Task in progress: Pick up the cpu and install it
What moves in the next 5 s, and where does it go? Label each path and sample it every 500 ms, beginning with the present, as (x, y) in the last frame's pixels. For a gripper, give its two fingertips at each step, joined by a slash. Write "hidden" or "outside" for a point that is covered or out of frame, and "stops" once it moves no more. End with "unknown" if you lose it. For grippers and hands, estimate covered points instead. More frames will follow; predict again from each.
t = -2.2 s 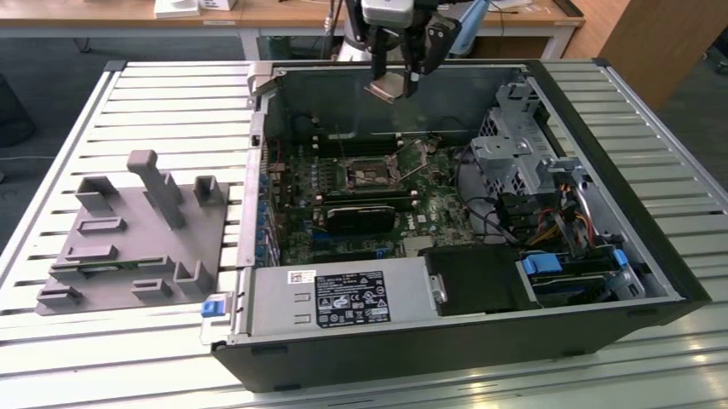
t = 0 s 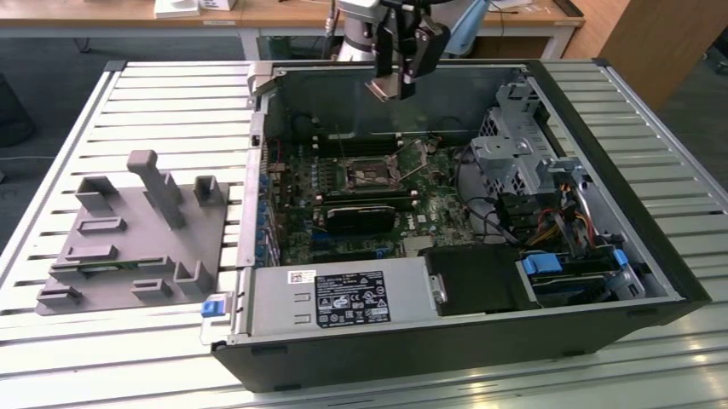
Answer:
square silver CPU chip: (386, 87) (385, 88) (385, 93) (384, 97) (383, 99) (383, 101) (383, 104) (383, 106) stops
gripper: (403, 108)/(384, 89) (402, 109)/(384, 90) (401, 114)/(383, 95) (399, 118)/(384, 98) (398, 121)/(385, 100) (397, 123)/(385, 103) (397, 125)/(385, 104) (397, 127)/(384, 107) stops

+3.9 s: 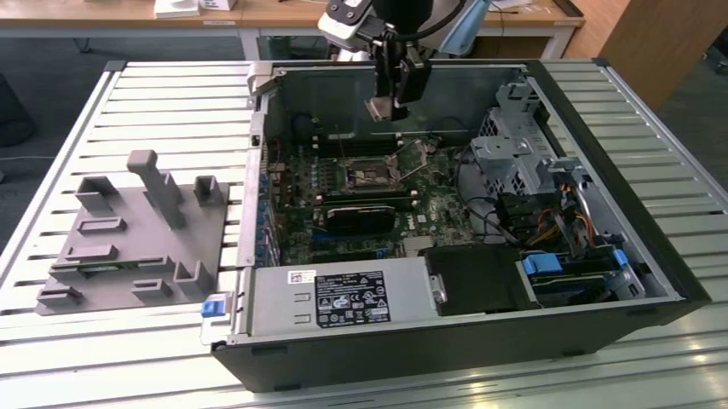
square silver CPU chip: (382, 108) (382, 110) (382, 112) (382, 113) (381, 115) (381, 117) (381, 119) (381, 122) (380, 124) stops
gripper: (396, 129)/(384, 108) (396, 131)/(384, 110) (396, 132)/(384, 112) (395, 134)/(384, 113) (395, 136)/(384, 115) (394, 138)/(384, 117) (393, 140)/(384, 119) (392, 142)/(384, 121) (391, 144)/(385, 123) stops

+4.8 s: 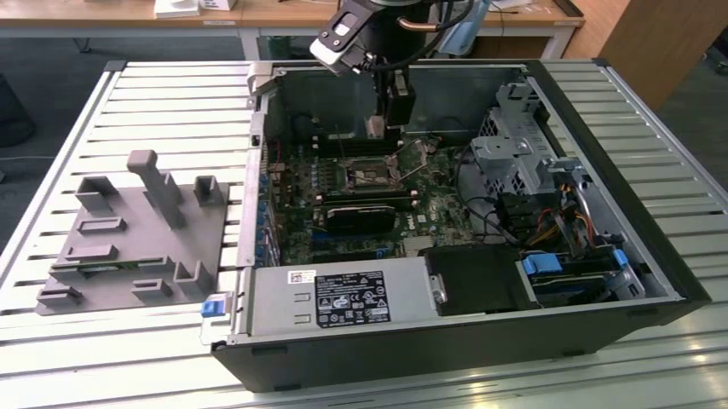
square silver CPU chip: (380, 127) (379, 129) (379, 131) (379, 133) (379, 135) (379, 137) (379, 139) (378, 142) (378, 144) stops
gripper: (390, 148)/(384, 127) (390, 150)/(384, 129) (390, 152)/(384, 131) (389, 154)/(384, 133) (389, 156)/(383, 135) (388, 158)/(383, 137) (388, 160)/(383, 139) (387, 165)/(383, 144) stops

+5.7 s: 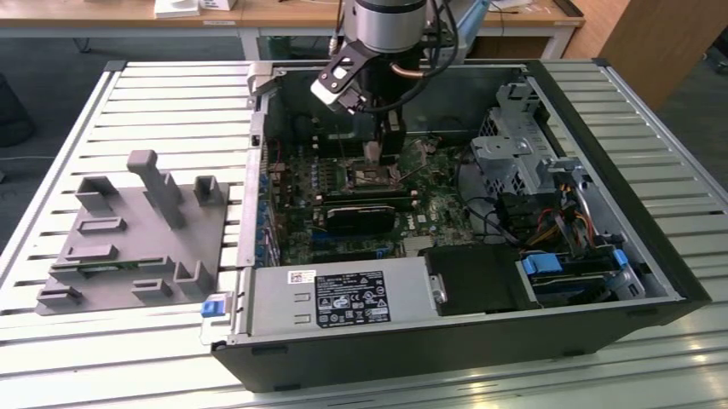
square silver CPU chip: (377, 151) (377, 153) (377, 155) (375, 158) (375, 160) (375, 161) (375, 161) (374, 162) (372, 163) stops
gripper: (386, 172)/(381, 151) (386, 173)/(381, 153) (385, 175)/(381, 155) (385, 178)/(380, 157) (385, 179)/(380, 159) (384, 180)/(379, 159) (384, 180)/(379, 160) (382, 180)/(378, 160) (380, 182)/(376, 162) stops

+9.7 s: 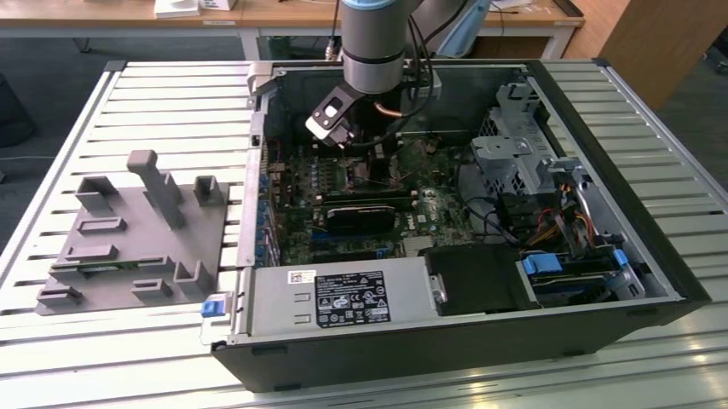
gripper: (375, 191)/(370, 169) (375, 189)/(370, 167) (374, 183)/(371, 171) (373, 179)/(372, 175) (373, 177)/(373, 177) stops

